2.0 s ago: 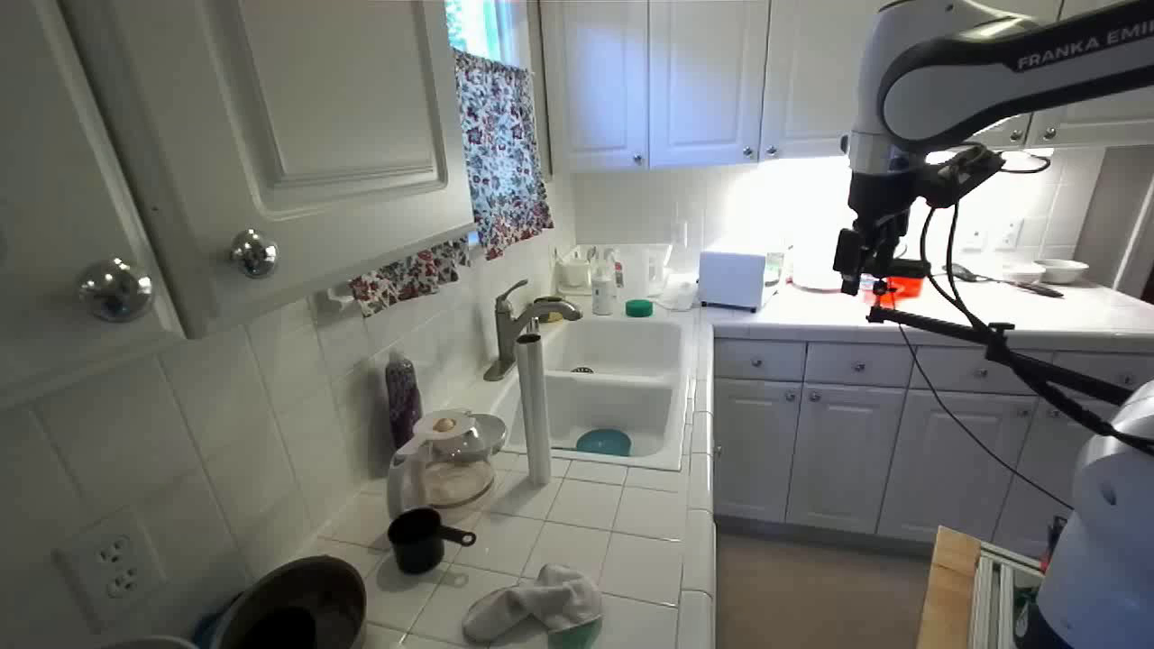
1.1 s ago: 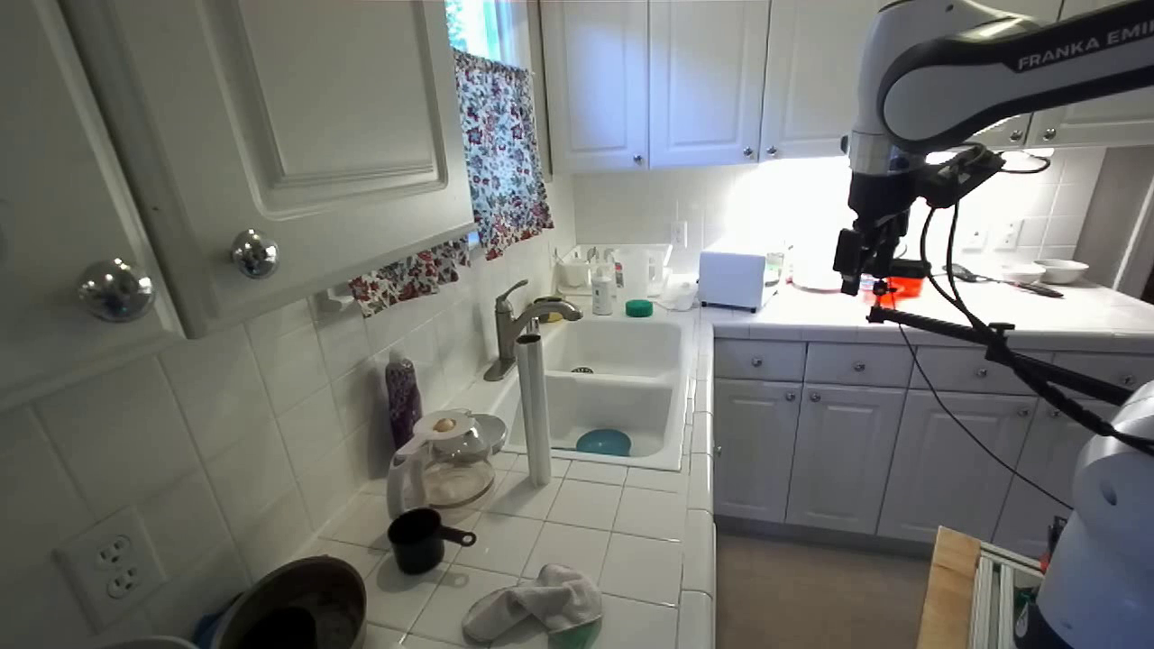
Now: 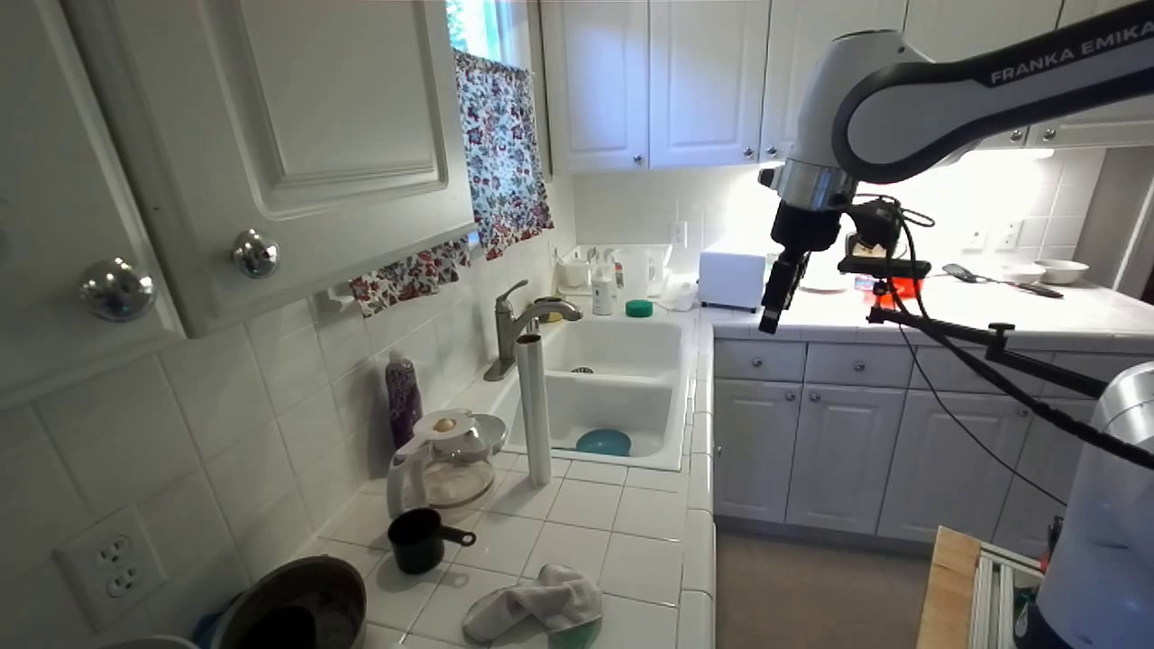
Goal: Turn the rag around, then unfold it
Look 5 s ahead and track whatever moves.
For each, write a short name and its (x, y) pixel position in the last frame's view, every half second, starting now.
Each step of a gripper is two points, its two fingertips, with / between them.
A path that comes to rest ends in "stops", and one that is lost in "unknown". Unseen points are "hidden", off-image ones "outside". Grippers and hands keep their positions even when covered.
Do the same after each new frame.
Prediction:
gripper: (782, 307)/(767, 329) (781, 308)/(767, 330) (716, 350)/(712, 374) (651, 450)/(661, 476) (655, 474)/(670, 500) (654, 484)/(671, 504) (615, 511)/(629, 529) (609, 524)/(622, 542) (593, 534)/(606, 554) (565, 553)/(577, 573) (552, 566)/(561, 583)

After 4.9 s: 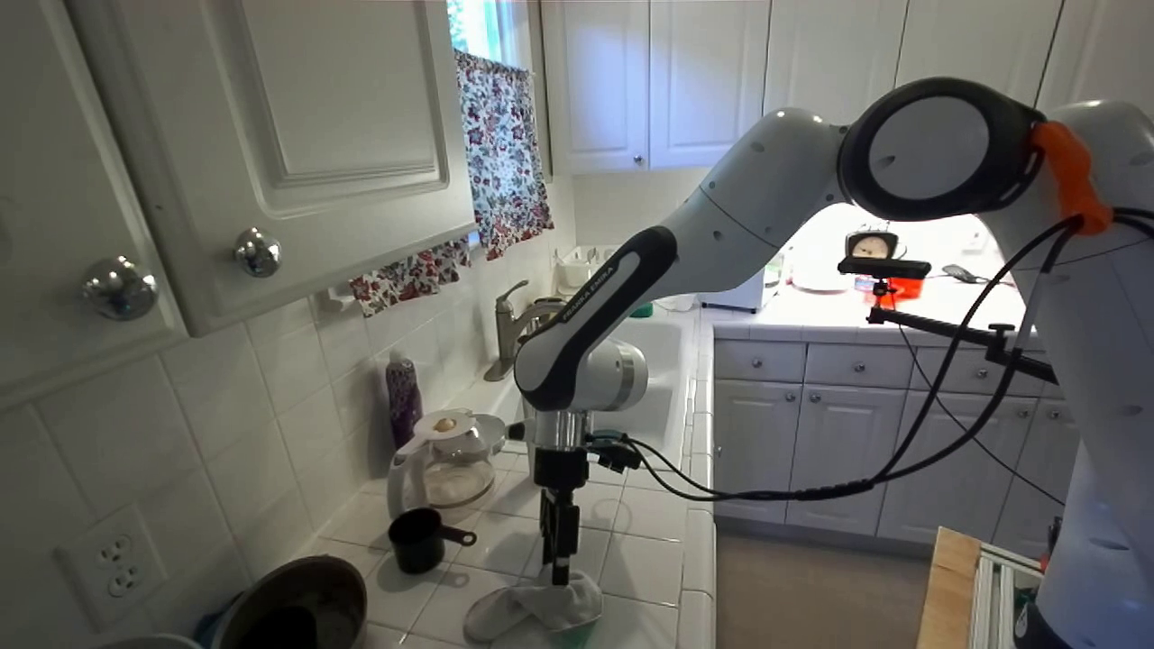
green and white rag: (537, 608) (537, 608) (537, 606) (537, 599) (559, 554) (601, 490) (637, 450) (620, 476) (595, 511) (570, 546) (573, 564)
gripper: (552, 564)/(562, 582) (553, 565)/(558, 576) (555, 563)/(555, 563) (558, 552)/(558, 552) (572, 496)/(572, 496) (604, 419)/(604, 420) (641, 383)/(641, 384) (597, 436)/(597, 437) (546, 531)/(546, 531) (530, 562)/(530, 566) (556, 549)/(556, 572)

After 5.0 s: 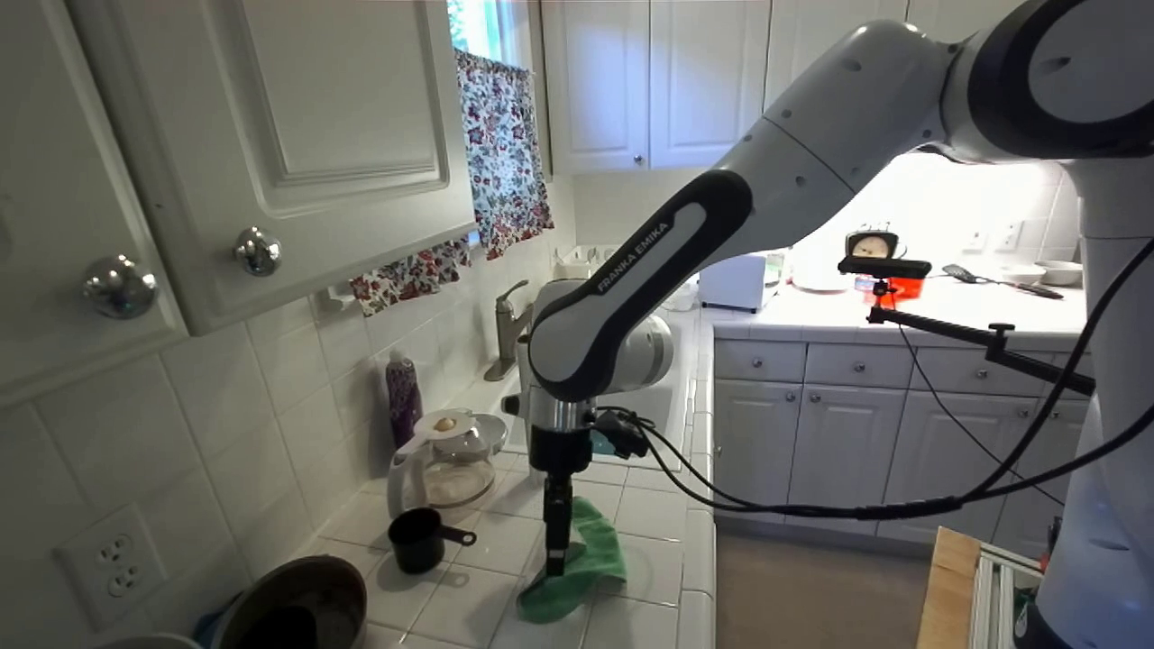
gripper: (556, 549)/(556, 572) (615, 497)/(611, 526) (632, 515)/(647, 543) (638, 510)/(664, 535) (616, 505)/(653, 527) (581, 526)/(622, 548) (574, 540)/(595, 551) (575, 542)/(576, 542) (574, 543)/(578, 545) (562, 534)/(591, 549) (565, 543)/(593, 558)

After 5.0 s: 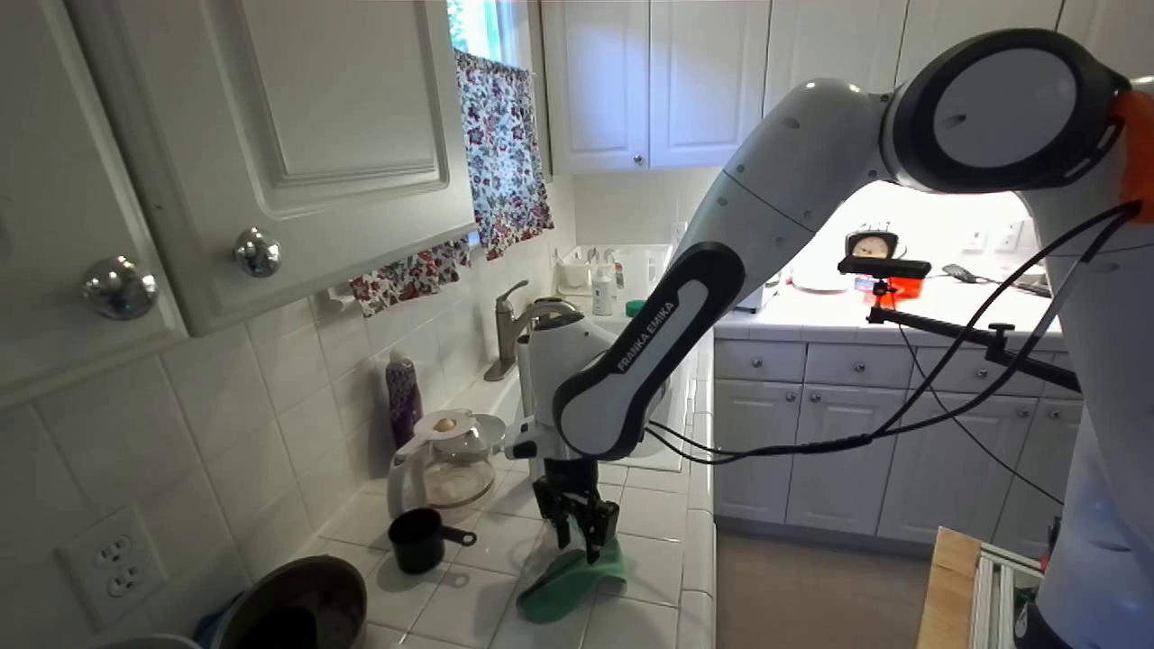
gripper: (565, 543)/(593, 558) (574, 551)/(577, 553) (562, 535)/(563, 535) (533, 503)/(535, 503) (523, 502)/(524, 503) (522, 504)/(524, 505) (505, 515)/(507, 516) (487, 526)/(506, 531) (508, 522)/(556, 532) (582, 530)/(636, 541) (608, 535)/(666, 548)

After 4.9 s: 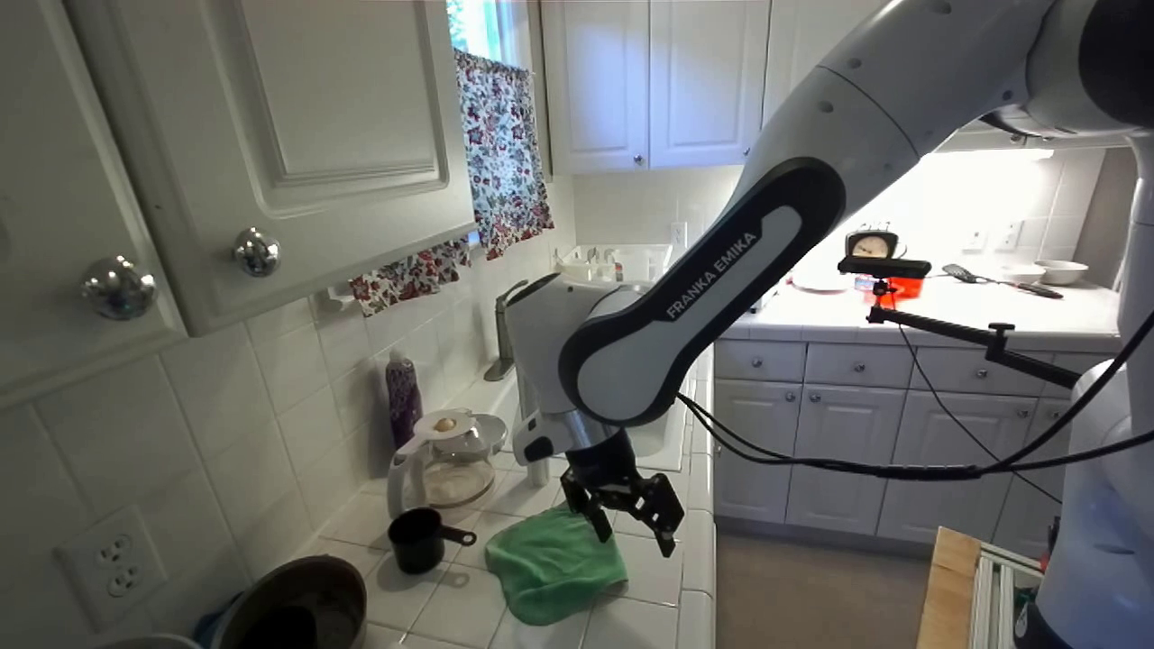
gripper: (608, 535)/(666, 548) (604, 543)/(654, 573) (618, 534)/(666, 574) (610, 542)/(657, 588) (604, 551)/(646, 598) (606, 560)/(630, 588) (616, 573)/(618, 575) (616, 584)/(617, 586) (602, 533)/(604, 534) (620, 526)/(622, 526) (642, 564)/(651, 567)

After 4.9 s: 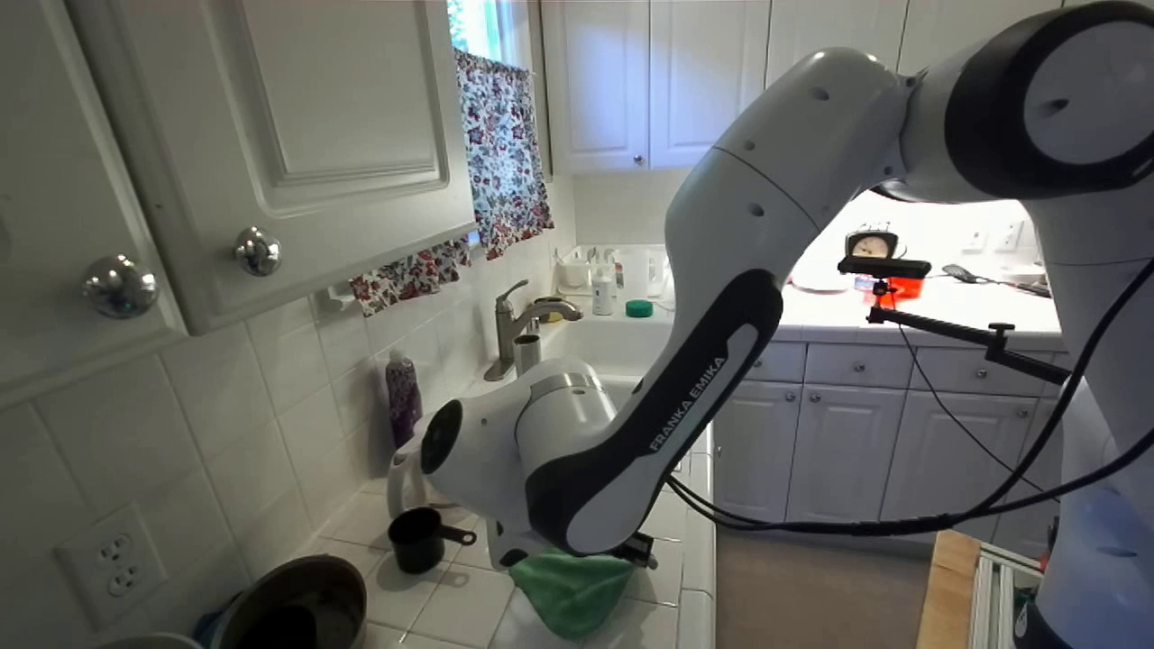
gripper: (640, 556)/(642, 556) (633, 574)/(664, 583) (589, 583)/(634, 604) (594, 596)/(611, 606) (600, 599)/(600, 599) (598, 597)/(599, 597) (594, 604)/(594, 604) (555, 614)/(555, 614) (548, 635)/(548, 635) (557, 602)/(557, 602) (574, 541)/(575, 541)

